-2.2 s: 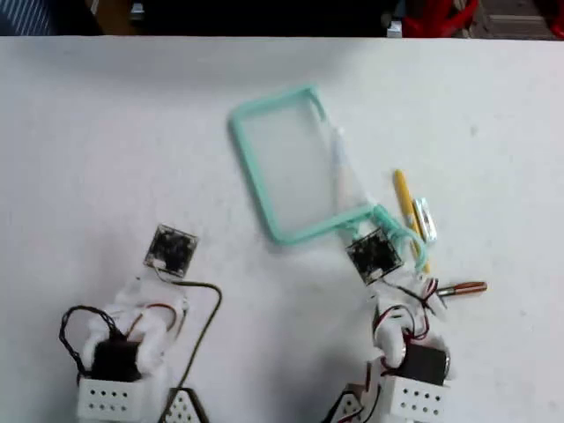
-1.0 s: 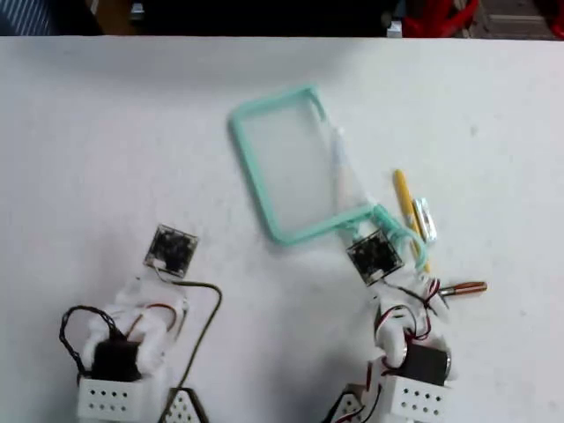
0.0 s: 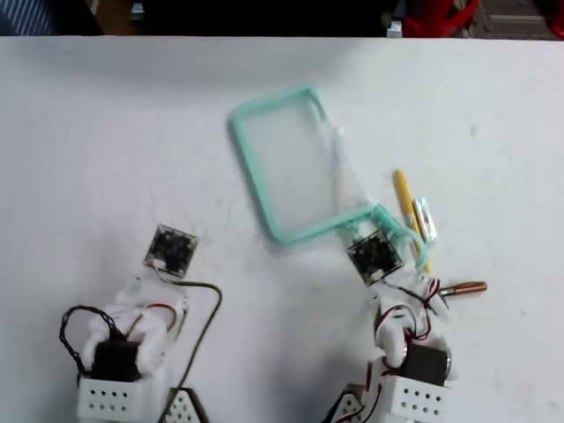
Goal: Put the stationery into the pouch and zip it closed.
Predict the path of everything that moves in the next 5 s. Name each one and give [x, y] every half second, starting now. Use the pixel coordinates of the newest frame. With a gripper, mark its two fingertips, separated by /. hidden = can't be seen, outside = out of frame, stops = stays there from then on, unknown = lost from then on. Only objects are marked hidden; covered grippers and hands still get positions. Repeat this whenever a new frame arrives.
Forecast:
left gripper: [169, 276]/[174, 278] [169, 276]/[174, 278] [169, 276]/[174, 278] [169, 276]/[174, 278] [169, 276]/[174, 278] [169, 276]/[174, 278] [169, 276]/[174, 278] [169, 276]/[174, 278] [169, 276]/[174, 278] [169, 275]/[173, 277] [157, 265]/[161, 267]
right gripper: [389, 275]/[395, 272] [389, 275]/[395, 272] [389, 275]/[395, 272] [389, 275]/[395, 272] [389, 275]/[395, 272] [389, 275]/[395, 272] [389, 275]/[395, 272] [389, 275]/[394, 272] [387, 272]/[395, 267] [388, 262]/[409, 253] [387, 261]/[408, 251]

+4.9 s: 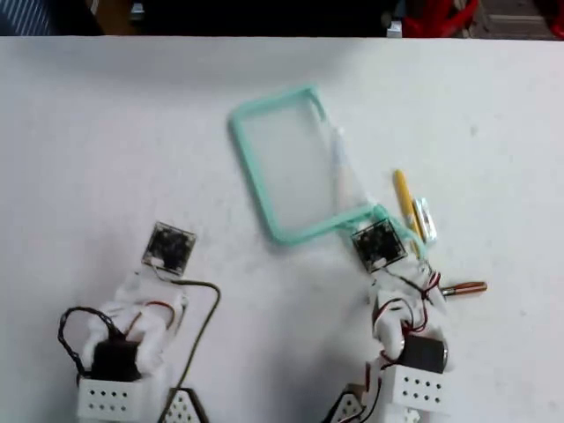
left gripper: [166, 271]/[170, 273] [123, 241]/[127, 241] [131, 207]/[136, 208] [163, 185]/[167, 186] [163, 190]/[168, 190] [154, 204]/[159, 205] [156, 200]/[166, 202] [152, 185]/[182, 183] [152, 177]/[179, 176] stops
right gripper: [387, 261]/[408, 251] [387, 261]/[408, 251] [387, 261]/[408, 251] [387, 261]/[408, 251] [387, 261]/[408, 251] [387, 261]/[408, 251] [387, 261]/[413, 250] [378, 256]/[423, 235] [362, 239]/[399, 220] [353, 221]/[382, 209] [352, 214]/[367, 207]

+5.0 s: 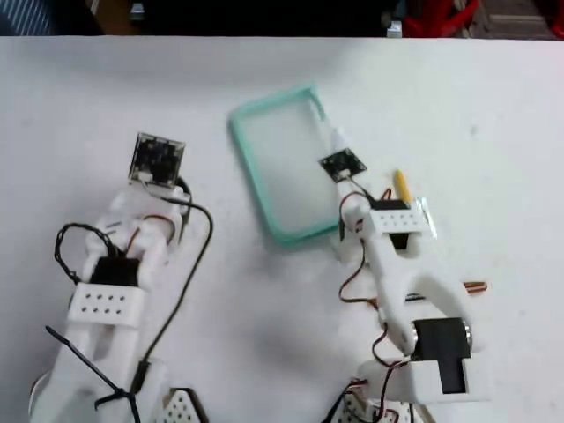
translucent pouch with teal trim: [298, 165] [293, 152] [295, 172] [292, 187] [280, 184] [266, 185] [241, 190] [263, 176] [271, 174] [272, 180] [276, 192]
left gripper: [152, 177]/[179, 176] [156, 182]/[204, 186] [181, 196]/[231, 208] [192, 204]/[239, 222] [197, 222]/[243, 246] [191, 217]/[239, 242] [189, 214]/[244, 232] [204, 201]/[222, 205] [223, 199]/[258, 213] [204, 196]/[250, 210] [215, 203]/[260, 219]
right gripper: [352, 214]/[367, 207] [354, 190]/[361, 187] [342, 156]/[349, 152] [332, 140]/[339, 135] [309, 133]/[317, 127] [286, 126]/[293, 121] [264, 133]/[271, 128] [297, 123]/[304, 119] [310, 121]/[317, 117] [313, 135]/[320, 130] [313, 166]/[319, 160]

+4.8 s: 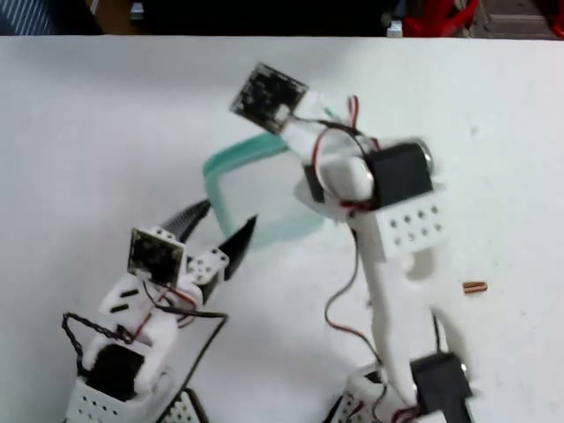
translucent pouch with teal trim: [268, 188] [288, 199] [301, 214] [307, 221] [305, 224] [289, 197] [273, 197] [257, 197] [249, 191] [244, 186] [239, 187]
left gripper: [211, 200]/[256, 215] [222, 207]/[266, 224] [212, 217]/[256, 238] [237, 225]/[273, 258] [281, 235]/[310, 274] [266, 208]/[276, 222] [246, 211]/[268, 222] [225, 214]/[261, 221] [222, 209]/[247, 213] [225, 204]/[239, 208] [226, 204]/[237, 207]
right gripper: [304, 152]/[310, 146] [326, 187]/[331, 180] [355, 216]/[360, 209] [375, 226]/[381, 218] [370, 217]/[376, 209] [333, 186]/[338, 179] [311, 170]/[317, 164] [290, 154]/[296, 149] [290, 147]/[296, 142] [286, 144]/[292, 138] [271, 139]/[278, 134]

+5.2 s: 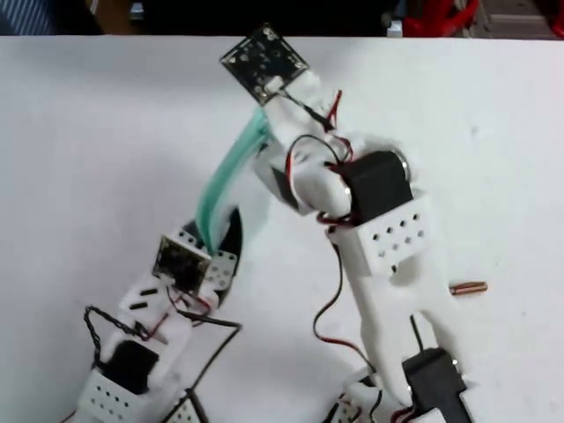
translucent pouch with teal trim: [238, 187] [237, 187] [236, 188] [241, 182] [243, 182] [241, 182] [240, 181] [239, 181] [242, 177] [248, 178] [253, 181]
left gripper: [226, 204]/[237, 207] [222, 202]/[238, 206] [204, 198]/[244, 203] [218, 200]/[235, 206] [220, 200]/[232, 206] [220, 200]/[232, 206] [220, 200]/[232, 206] [220, 200]/[231, 206] [218, 201]/[248, 210] [225, 201]/[264, 217] [235, 199]/[266, 222]
right gripper: [268, 137]/[274, 132] [266, 137]/[272, 132] [269, 141]/[275, 136] [239, 178]/[244, 171] [219, 228]/[232, 206] [237, 211]/[275, 158] [224, 155]/[257, 129] [243, 139]/[258, 126] [246, 138]/[256, 130] [250, 153]/[273, 124] [248, 175]/[286, 123]

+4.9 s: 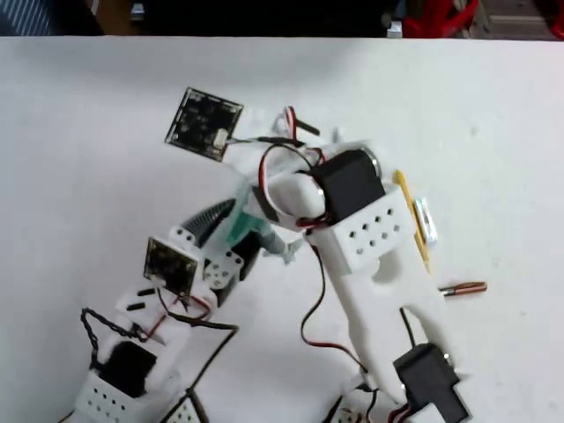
translucent pouch with teal trim: [254, 182] [249, 178] [255, 182] [249, 176] [243, 170] [244, 172] [235, 176] [226, 175] [225, 174] [235, 190] [237, 192]
pastel pink and lavender pen: [339, 175] hidden [339, 175] [339, 175] [339, 175] [339, 175] [339, 175] [339, 175] [341, 175] [345, 106] [290, 39]
left gripper: [235, 199]/[269, 223] [232, 197]/[255, 217] [236, 211]/[271, 238] [225, 206]/[253, 225] [214, 201]/[235, 212] [221, 185]/[238, 191] [219, 171]/[232, 175] [208, 164]/[221, 167] [207, 163]/[219, 166] [211, 194]/[224, 198] [213, 203]/[225, 207]
right gripper: [249, 177]/[291, 120] [242, 165]/[264, 137] [248, 191]/[281, 128] [285, 173]/[319, 123] [322, 154]/[356, 119] [351, 138]/[385, 115] [345, 138]/[375, 125] [330, 147]/[354, 139] [329, 150]/[342, 145] [334, 76]/[343, 73] [275, 36]/[297, 36]

